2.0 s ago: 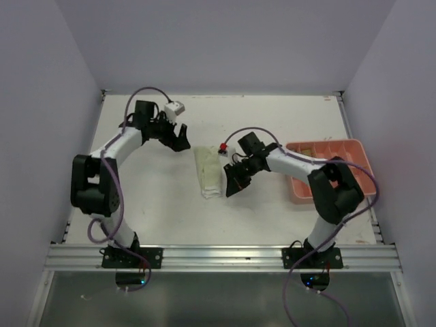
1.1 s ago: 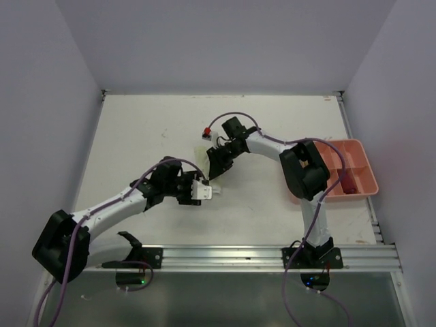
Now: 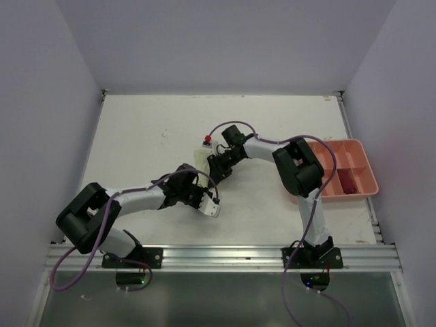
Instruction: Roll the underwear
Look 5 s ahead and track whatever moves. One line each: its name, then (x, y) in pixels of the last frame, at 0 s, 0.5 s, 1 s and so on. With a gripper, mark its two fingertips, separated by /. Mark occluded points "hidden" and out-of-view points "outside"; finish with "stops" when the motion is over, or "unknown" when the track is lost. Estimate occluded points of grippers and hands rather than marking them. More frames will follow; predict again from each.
robot's left gripper: (207, 195)/(206, 199) (207, 199)/(207, 199) (205, 192)/(205, 192) (206, 191)/(206, 191) (207, 190)/(207, 190) (207, 190)/(207, 190) (207, 187)/(206, 188) (183, 156)/(185, 164) (191, 190)/(190, 200) (202, 191)/(200, 202) (202, 193)/(202, 196)
robot's right gripper: (209, 187)/(211, 186) (216, 174)/(221, 171) (241, 137)/(251, 116) (228, 207)/(225, 187) (216, 205)/(210, 189) (209, 194)/(207, 186) (208, 192)/(207, 191) (206, 198)/(206, 197) stops

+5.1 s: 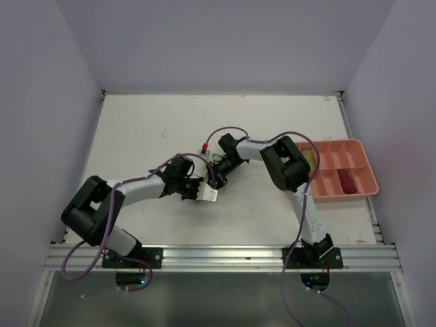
pale yellow underwear: (208, 176) (210, 176) (209, 176) (207, 177) (204, 177) (200, 180) (196, 182) (196, 183) (196, 182) (198, 181) (201, 182)
robot's left gripper: (203, 194)/(203, 195) (206, 197)/(206, 197) (205, 194)/(205, 194) (202, 198)/(202, 198) (201, 198)/(201, 198) (199, 185)/(199, 188) (172, 167)/(175, 180) (192, 194)/(191, 207) (195, 192)/(194, 205) (197, 199)/(197, 200) (200, 197)/(200, 197)
robot's right gripper: (206, 196)/(206, 195) (217, 162)/(218, 160) (229, 180)/(230, 163) (214, 202)/(210, 186) (206, 201)/(204, 193) (202, 201)/(202, 200) (201, 201)/(201, 201) (199, 201)/(199, 201) (199, 200)/(199, 200) (199, 196)/(201, 196) (229, 151)/(236, 141)

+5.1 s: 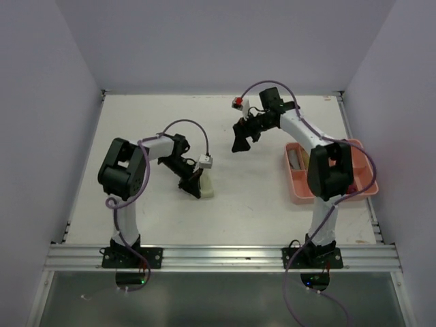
pale yellow underwear: (202, 182) (197, 185) (195, 185) (192, 185) (191, 185) (194, 186) (195, 187) (195, 186) (198, 186) (197, 189) (191, 192)
robot's left gripper: (200, 196)/(200, 197) (195, 201)/(195, 201) (195, 201)/(194, 201) (194, 200)/(193, 201) (155, 138)/(161, 152) (180, 178)/(179, 202) (193, 193)/(191, 207) (193, 198)/(193, 202) (195, 201)/(195, 202) (197, 197)/(197, 198) (196, 203)/(196, 203)
robot's right gripper: (232, 151)/(239, 139) (212, 200)/(206, 181) (204, 209)/(199, 196) (197, 200)/(197, 199) (198, 199)/(198, 198) (197, 201)/(197, 201) (196, 200)/(196, 200) (198, 201)/(197, 201) (207, 166)/(212, 159) (223, 175)/(226, 156) (205, 209)/(199, 189)

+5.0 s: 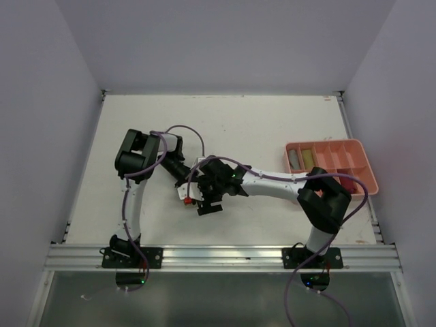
pale yellow underwear: (191, 191) (189, 194) (185, 196) (188, 196) (189, 195) (193, 193) (198, 193) (197, 198) (195, 199) (192, 200) (189, 201)
robot's left gripper: (196, 203)/(196, 203) (195, 204)/(195, 204) (177, 167)/(179, 176) (174, 187)/(175, 205) (186, 197)/(184, 213) (188, 201)/(188, 204) (195, 198)/(195, 200) (196, 200)/(196, 200) (195, 201)/(195, 201) (195, 202)/(195, 203) (160, 147)/(167, 157)
robot's right gripper: (205, 209)/(199, 189) (200, 202)/(200, 201) (195, 204)/(195, 203) (194, 203)/(194, 202) (194, 205)/(194, 205) (195, 202)/(196, 202) (234, 149)/(237, 145) (215, 187)/(214, 178) (201, 201)/(200, 190) (201, 201)/(201, 200) (196, 203)/(196, 201)

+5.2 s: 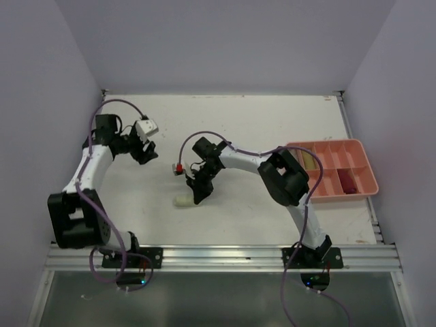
pale yellow underwear: (188, 201) (189, 202) (191, 204) (190, 203) (195, 200) (201, 198) stops
robot's left gripper: (150, 143)/(158, 156) (175, 186)/(172, 205) (186, 197)/(181, 214) (183, 204)/(183, 206) (186, 202)/(186, 203) (192, 200)/(191, 201) (192, 200)/(192, 201) (192, 200)/(192, 201) (192, 200)/(191, 201) (192, 200)/(192, 201) (192, 195)/(187, 210)
robot's right gripper: (196, 203)/(195, 202) (198, 206)/(198, 205) (199, 207)/(199, 206) (200, 208)/(200, 205) (230, 170)/(234, 154) (244, 193)/(241, 168) (221, 202)/(221, 178) (211, 206)/(210, 184) (202, 205)/(200, 189) (201, 203)/(200, 195) (202, 202)/(202, 195)

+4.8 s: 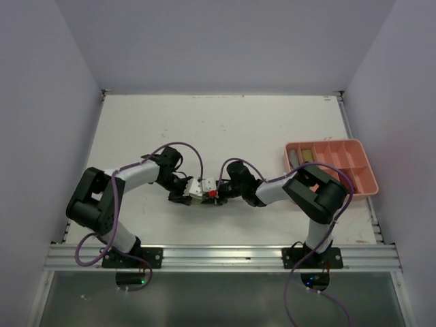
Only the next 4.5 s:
pale yellow underwear: (203, 198) (205, 198) (220, 182) (288, 146) (321, 137) (321, 151) (321, 155) (322, 158) stops
robot's left gripper: (192, 198)/(190, 205) (178, 176)/(178, 197) (169, 164)/(176, 185) (167, 147)/(180, 166) (162, 139)/(178, 155) (161, 139)/(178, 154) stops
robot's right gripper: (201, 202)/(200, 196) (208, 203)/(207, 197) (213, 175)/(214, 169) (293, 127)/(298, 123) (325, 139)/(331, 136) (324, 156)/(329, 153) (320, 158)/(325, 155) (319, 159)/(324, 157) (316, 156)/(327, 153) (319, 147)/(341, 142)

